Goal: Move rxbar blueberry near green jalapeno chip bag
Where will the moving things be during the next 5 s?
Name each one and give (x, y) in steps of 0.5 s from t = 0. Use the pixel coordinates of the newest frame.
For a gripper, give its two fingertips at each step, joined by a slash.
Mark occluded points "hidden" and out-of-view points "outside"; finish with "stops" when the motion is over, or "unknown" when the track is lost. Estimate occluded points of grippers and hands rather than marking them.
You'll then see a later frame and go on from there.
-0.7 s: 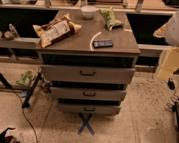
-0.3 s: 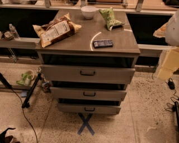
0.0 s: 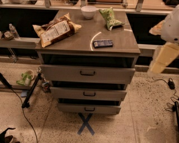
dark blue rxbar blueberry: (103, 44) (103, 44) (103, 44) (103, 44) (103, 44) (103, 44) (103, 44) (103, 43) (103, 43) (102, 42) (103, 40)
robot gripper with yellow fingers: (150, 74)/(150, 32) (139, 63)/(142, 27) (131, 54)/(137, 25) (125, 50)/(133, 24) (121, 49)/(129, 25) (117, 48)/(124, 25) (114, 49)/(120, 27) (110, 49)/(116, 31) (106, 47)/(110, 35) (103, 45)/(105, 37) (102, 42)/(104, 36)

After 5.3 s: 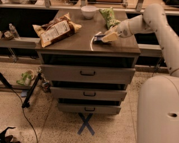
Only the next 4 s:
dark blue rxbar blueberry: (103, 38) (107, 34) (110, 30) (113, 27) (119, 25) (121, 27) (122, 28) (122, 30) (122, 31)
robot gripper with yellow fingers: (102, 40)/(105, 34) (105, 36)/(108, 30) (108, 31)/(110, 26) (111, 27)/(114, 23) (116, 24)/(118, 22) (117, 25)/(120, 22) (117, 26)/(121, 23) (115, 26)/(120, 22) (113, 27)/(120, 22)

